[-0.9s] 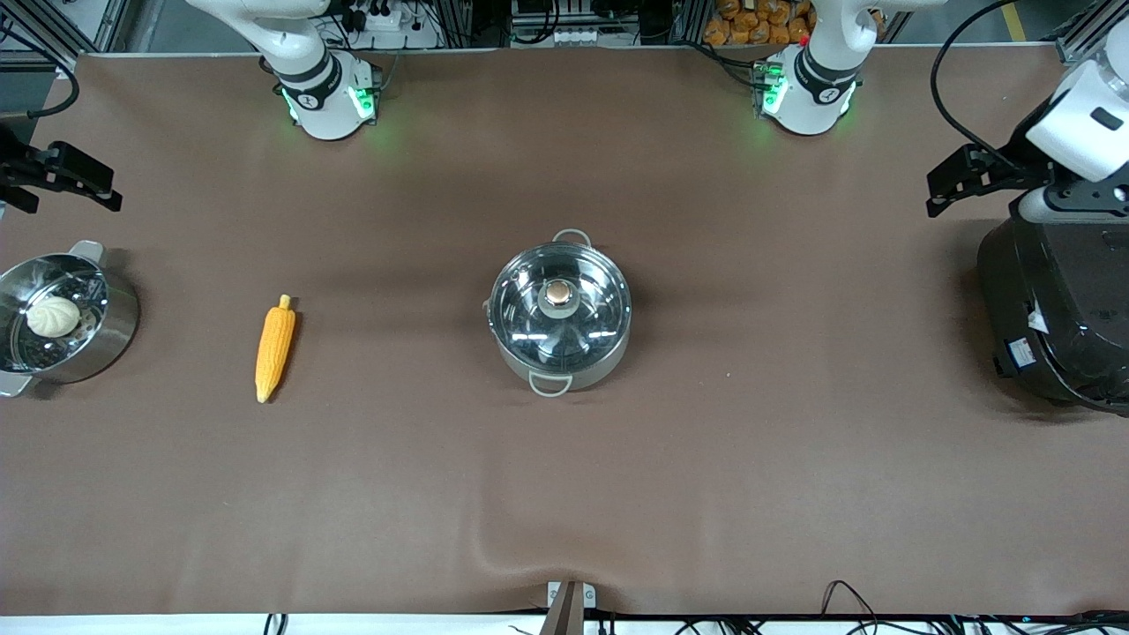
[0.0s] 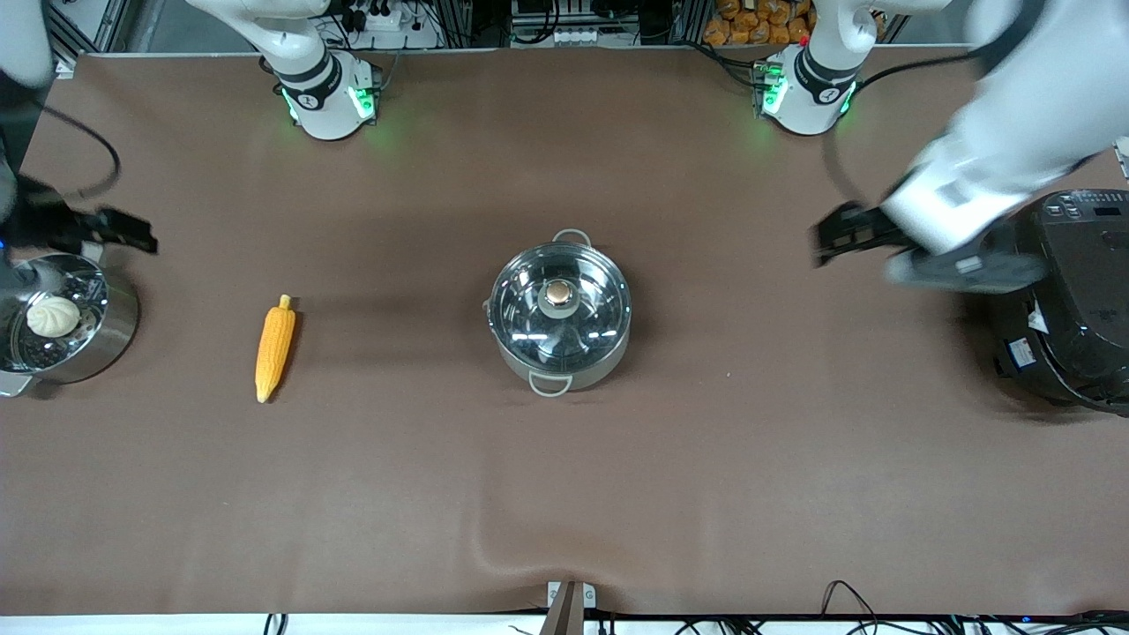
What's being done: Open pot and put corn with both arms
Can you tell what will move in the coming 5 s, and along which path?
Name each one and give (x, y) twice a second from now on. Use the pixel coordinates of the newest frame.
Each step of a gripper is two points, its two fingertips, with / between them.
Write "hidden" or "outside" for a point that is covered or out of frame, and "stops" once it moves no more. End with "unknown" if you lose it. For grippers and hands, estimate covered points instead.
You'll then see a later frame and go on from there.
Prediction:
yellow corn cob: (273, 349) (273, 349) (273, 349) (272, 349) (268, 346) (281, 326) (362, 316) (445, 308) (520, 303) (551, 312) (566, 310)
glass pot lid with knob: (559, 307) (559, 307) (559, 307) (559, 307) (559, 307) (560, 306) (588, 302) (728, 306) (843, 312) (820, 337) (803, 342)
robot's left gripper: (811, 264)/(881, 269) (616, 299)/(676, 286) (551, 311)/(601, 288) (540, 303)/(589, 281) (540, 307)/(582, 288) (544, 304)/(570, 294) (557, 294)/(583, 283) (700, 260)/(734, 247) (845, 322)/(876, 310) (816, 342)/(842, 332) (799, 345)/(823, 336)
robot's right gripper: (89, 254)/(157, 252) (177, 331)/(233, 329) (230, 350)/(276, 349) (253, 353)/(283, 353) (256, 352)/(276, 352) (271, 329)/(291, 330) (351, 318)/(371, 322) (395, 310)/(415, 313) (510, 309)/(530, 308) (538, 319)/(557, 319) (549, 307)/(577, 307)

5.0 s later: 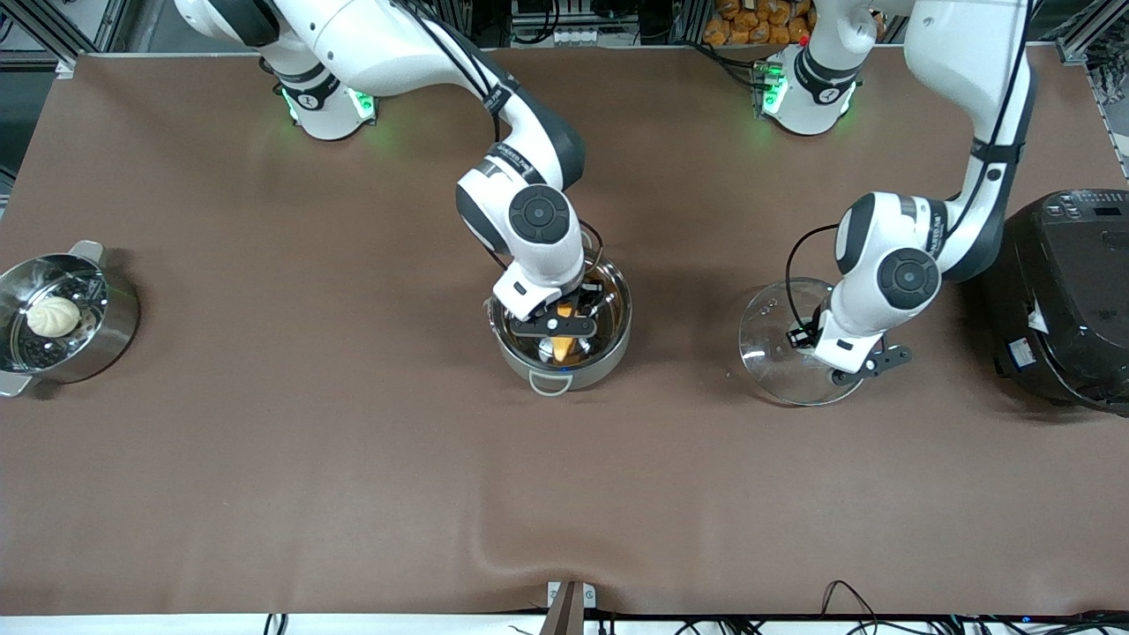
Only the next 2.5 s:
robot's left gripper: (799, 345)/(823, 336) (799, 350)/(822, 341) (807, 365)/(844, 350) (940, 345)/(998, 324) (1003, 313)/(1072, 294) (1000, 286)/(1071, 268)
robot's right gripper: (549, 307)/(577, 307) (519, 308)/(571, 312) (383, 315)/(441, 320) (246, 337)/(302, 337) (203, 311)/(260, 308) (142, 258)/(210, 249)

